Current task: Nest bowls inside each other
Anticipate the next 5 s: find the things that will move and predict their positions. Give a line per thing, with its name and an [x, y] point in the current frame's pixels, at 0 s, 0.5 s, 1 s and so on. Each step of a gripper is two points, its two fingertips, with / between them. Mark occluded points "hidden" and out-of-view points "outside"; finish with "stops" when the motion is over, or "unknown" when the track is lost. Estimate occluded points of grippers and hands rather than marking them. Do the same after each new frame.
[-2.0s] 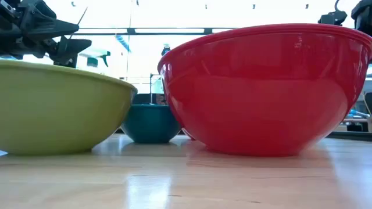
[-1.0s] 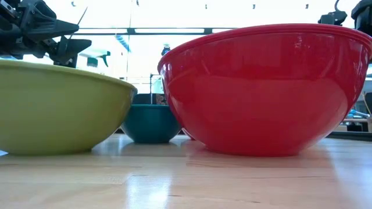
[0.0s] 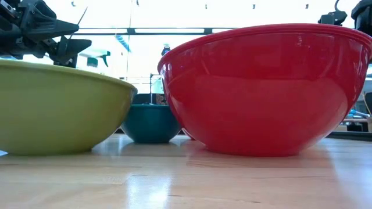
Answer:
large red bowl: [266, 89] [266, 89] [266, 89] [266, 89] [266, 89] [266, 89] [266, 89] [266, 89] [267, 89] [272, 89] [277, 88]
orange bowl: hidden hidden hidden hidden hidden hidden hidden [266, 49] [277, 15] hidden hidden
robot's left gripper: [89, 42]/[78, 30] [89, 44]/[78, 29] [97, 19]/[91, 4] [115, 20]/[114, 10] [119, 28]/[120, 20] [120, 33]/[123, 27] [121, 33]/[123, 27] [122, 30]/[123, 23] [133, 35]/[135, 27] [145, 42]/[147, 32] [144, 43]/[146, 33]
robot's right gripper: [279, 49]/[279, 56] [283, 32]/[284, 38] [280, 18]/[280, 25] [263, 65]/[266, 67] [284, 104]/[285, 103] [291, 122]/[292, 122] [279, 98]/[279, 98] [261, 58]/[261, 59] [253, 42]/[253, 43] [253, 70]/[253, 72] [257, 92]/[255, 97]

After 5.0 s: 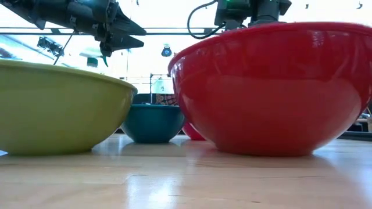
yellow-green bowl: [49, 107] [49, 107] [49, 107] [46, 106] [45, 87] [94, 12] [231, 11] [277, 42] hidden hidden hidden
robot's left gripper: [144, 43]/[146, 33] [136, 50]/[131, 36] [93, 85]/[93, 76] [67, 113]/[66, 107] [47, 109]/[47, 109] [122, 34]/[122, 34] [212, 46]/[212, 46] [239, 72]/[240, 71] [239, 80]/[242, 75] [206, 60]/[206, 57] [169, 88]/[168, 87]
robot's right gripper: [257, 92]/[255, 97] [256, 61]/[253, 70] [242, 53]/[239, 60] [246, 49]/[240, 57] [247, 50]/[241, 58] [247, 51]/[243, 57] outside/[252, 4] outside outside [255, 0]/[256, 7] [255, 6]/[255, 14]

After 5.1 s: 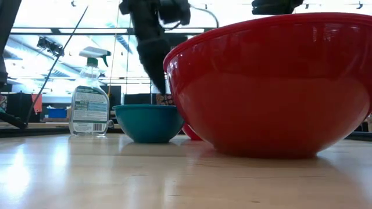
teal bowl: [149, 123] [149, 123] [146, 123] [158, 99] [194, 52] [230, 31] [256, 30] hidden hidden hidden hidden
robot's left gripper: [163, 95]/[164, 94] [145, 117]/[146, 116] [141, 120]/[141, 120] [147, 96]/[147, 96] [181, 44]/[181, 44] [206, 28]/[206, 28] [235, 35]/[235, 35] [240, 54]/[240, 54] [242, 65]/[242, 65] [238, 68]/[238, 68] [237, 71]/[237, 68]
robot's right gripper: [254, 4]/[255, 12] [255, 3]/[254, 11] [255, 3]/[254, 11] [255, 2]/[254, 10] outside/[254, 4] outside outside outside outside stops

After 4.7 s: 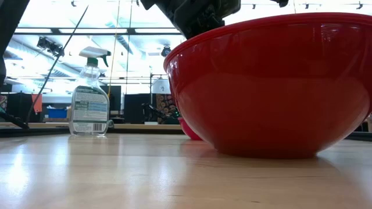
robot's left gripper: [237, 69]/[237, 69] [234, 72]/[235, 70] [212, 71]/[211, 72] [183, 50]/[183, 46] [167, 76]/[167, 73] [154, 93]/[154, 90] [150, 99]/[150, 97] [150, 99]/[152, 94] [162, 83]/[164, 76] [173, 66]/[176, 59] [174, 57]/[176, 50]
robot's right gripper: outside outside [244, 3]/[245, 12] [229, 28]/[231, 33] [218, 92]/[222, 94] [208, 122]/[213, 124] [209, 128]/[210, 129] [204, 104]/[204, 105] [212, 40]/[211, 42] [226, 88]/[224, 89] [230, 76]/[221, 81]

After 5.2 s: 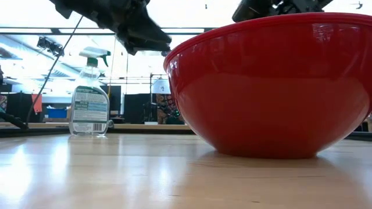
robot's left gripper: [169, 50]/[170, 43] [135, 42]/[134, 35] [110, 35]/[107, 26] [94, 45]/[86, 34] [80, 50]/[68, 39] [77, 26]/[61, 11] [75, 33]/[62, 14] [72, 32]/[58, 12] [69, 29]/[53, 9] stops
robot's right gripper: [238, 67]/[228, 75] [252, 47]/[248, 53] [268, 33]/[266, 41] [285, 28]/[283, 35] [292, 24]/[291, 31] stops

